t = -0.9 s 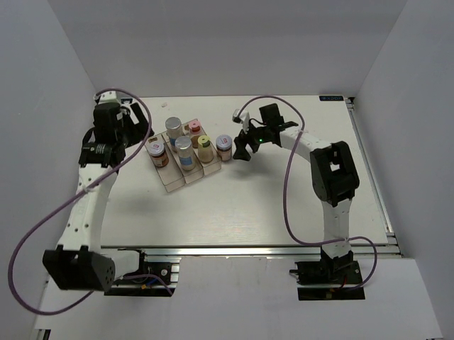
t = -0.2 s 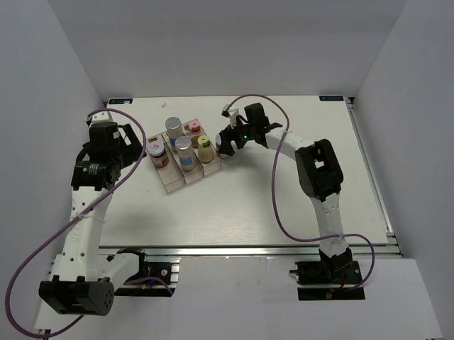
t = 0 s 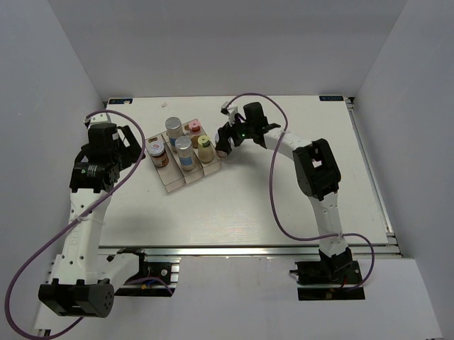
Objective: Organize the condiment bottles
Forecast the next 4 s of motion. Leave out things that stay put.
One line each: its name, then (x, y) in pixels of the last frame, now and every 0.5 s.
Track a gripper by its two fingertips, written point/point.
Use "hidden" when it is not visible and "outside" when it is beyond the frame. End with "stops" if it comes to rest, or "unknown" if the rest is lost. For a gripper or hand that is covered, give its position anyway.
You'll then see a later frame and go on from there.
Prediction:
brown spice jar with white lid: (223, 145) (223, 142) (237, 140) (202, 176) (172, 173) (167, 169) (167, 172) stops
robot's left gripper: (112, 162)/(137, 151) (113, 164)/(137, 152) (114, 163)/(138, 151) (113, 162)/(137, 150) (104, 169)/(127, 153) (104, 175)/(128, 160) (107, 174)/(131, 160) (110, 169)/(134, 155) (129, 151)/(151, 142)
robot's right gripper: (216, 148)/(226, 136) (215, 142)/(223, 132) (228, 141)/(234, 128) (202, 179)/(200, 163) (160, 180)/(161, 166) (158, 170)/(162, 156) (159, 174)/(164, 160) (154, 171)/(161, 152) (194, 153)/(206, 138)

